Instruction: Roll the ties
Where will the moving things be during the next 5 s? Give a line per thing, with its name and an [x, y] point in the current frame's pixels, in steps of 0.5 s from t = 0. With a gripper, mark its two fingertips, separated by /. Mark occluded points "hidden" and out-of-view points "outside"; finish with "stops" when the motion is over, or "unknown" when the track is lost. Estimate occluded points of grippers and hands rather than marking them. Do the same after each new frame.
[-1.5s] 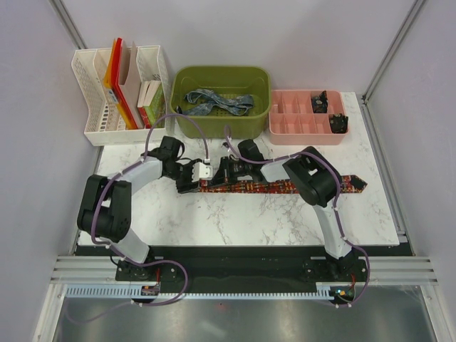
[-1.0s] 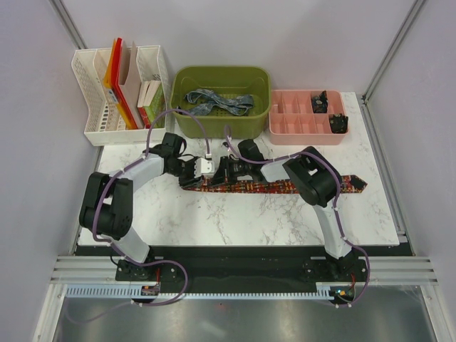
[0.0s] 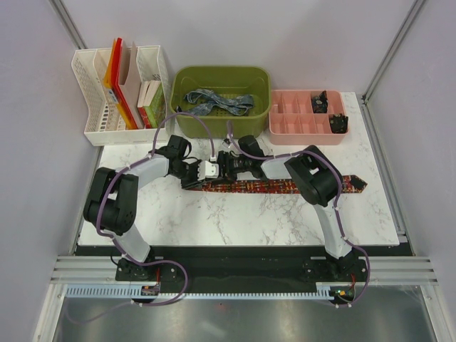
robot's left gripper: [202, 181]/[202, 188] [201, 178]/[201, 188] [188, 171]/[189, 184] [193, 176]/[193, 181] [205, 180]/[205, 185] [206, 180]/[206, 185] [206, 181]/[206, 186] [206, 181]/[206, 186] [201, 173]/[202, 185] [198, 170]/[198, 188] [201, 179]/[201, 187]

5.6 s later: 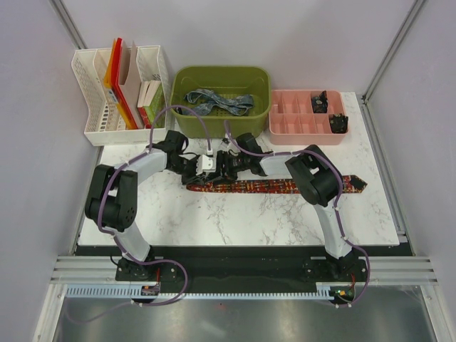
robot's left gripper: [204, 180]/[204, 184] [207, 180]/[206, 184] [202, 172]/[201, 186] [196, 175]/[196, 190] [198, 184]/[198, 191] [214, 181]/[213, 187] [211, 184]/[211, 190] [212, 185]/[212, 189] [212, 185]/[212, 188] [212, 185]/[212, 188] [212, 180]/[211, 190]
robot's right gripper: [206, 181]/[212, 184] [207, 182]/[212, 184] [212, 186]/[212, 186] [213, 186]/[213, 186] [213, 186]/[213, 186] [212, 186]/[212, 186] [214, 186]/[215, 186] [217, 181]/[223, 183] [219, 180]/[227, 184] [217, 183]/[223, 186] [222, 186]/[222, 186]

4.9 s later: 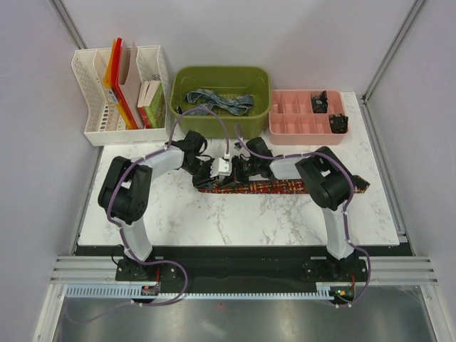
robot's left gripper: [212, 183]/[212, 190] [203, 172]/[203, 186] [207, 179]/[207, 188] [206, 177]/[205, 193] [205, 179]/[204, 190] [212, 179]/[211, 184] [223, 181]/[223, 186] [221, 182]/[221, 187] [221, 182]/[221, 187] [221, 182]/[220, 188] [218, 177]/[217, 190]
robot's right gripper: [221, 186]/[221, 186] [222, 186]/[222, 186] [222, 186]/[222, 186] [222, 186]/[222, 186] [222, 186]/[222, 186] [222, 187]/[222, 187] [223, 186]/[223, 186] [224, 186]/[225, 186] [228, 181]/[234, 183] [224, 185]/[227, 186] [226, 187]/[226, 187]

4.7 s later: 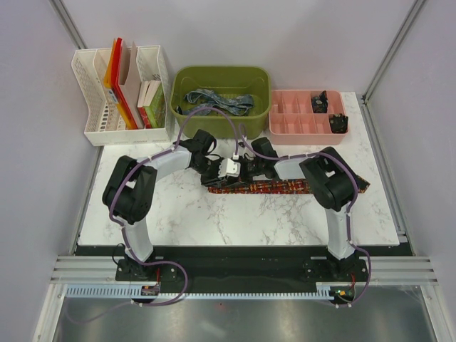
robot's left gripper: [221, 182]/[220, 188] [209, 171]/[209, 187] [204, 177]/[205, 195] [203, 175]/[204, 193] [211, 178]/[211, 189] [210, 177]/[211, 184] [202, 175]/[203, 187] [205, 172]/[205, 188] [215, 173]/[214, 187] [214, 178]/[212, 187] [203, 166]/[203, 183]

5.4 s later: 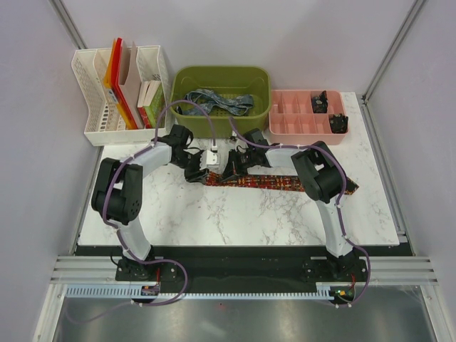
robot's left gripper: [207, 172]/[206, 182] [220, 171]/[220, 179] [221, 176]/[221, 183] [221, 177]/[221, 183] [221, 177]/[221, 183] [221, 177]/[220, 183] [216, 172]/[215, 186] [209, 170]/[209, 186] [216, 171]/[216, 186] [216, 175]/[216, 181] [220, 175]/[220, 181]
robot's right gripper: [221, 181]/[221, 181] [221, 181]/[221, 181] [221, 180]/[222, 181] [228, 176]/[232, 177] [222, 172]/[226, 175] [220, 176]/[223, 178] [225, 179]/[225, 179] [226, 180]/[226, 180] [226, 180]/[226, 180] [223, 180]/[223, 180] [222, 180]/[222, 180]

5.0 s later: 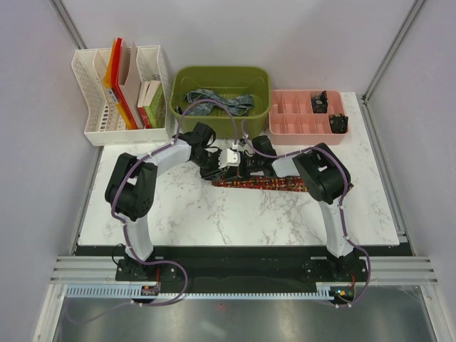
robot's left gripper: [220, 176]/[220, 181] [220, 177]/[220, 183] [221, 178]/[221, 183] [221, 178]/[221, 183] [220, 176]/[220, 186] [212, 165]/[213, 183] [224, 172]/[224, 191] [220, 175]/[220, 185] [220, 177]/[220, 186] [213, 176]/[214, 188] [221, 175]/[221, 186]
robot's right gripper: [222, 180]/[222, 180] [223, 178]/[226, 180] [226, 175]/[232, 179] [223, 175]/[227, 179] [230, 180]/[230, 180] [235, 180]/[235, 180] [232, 181]/[232, 181] [225, 180]/[225, 180] [226, 183]/[226, 183] stops

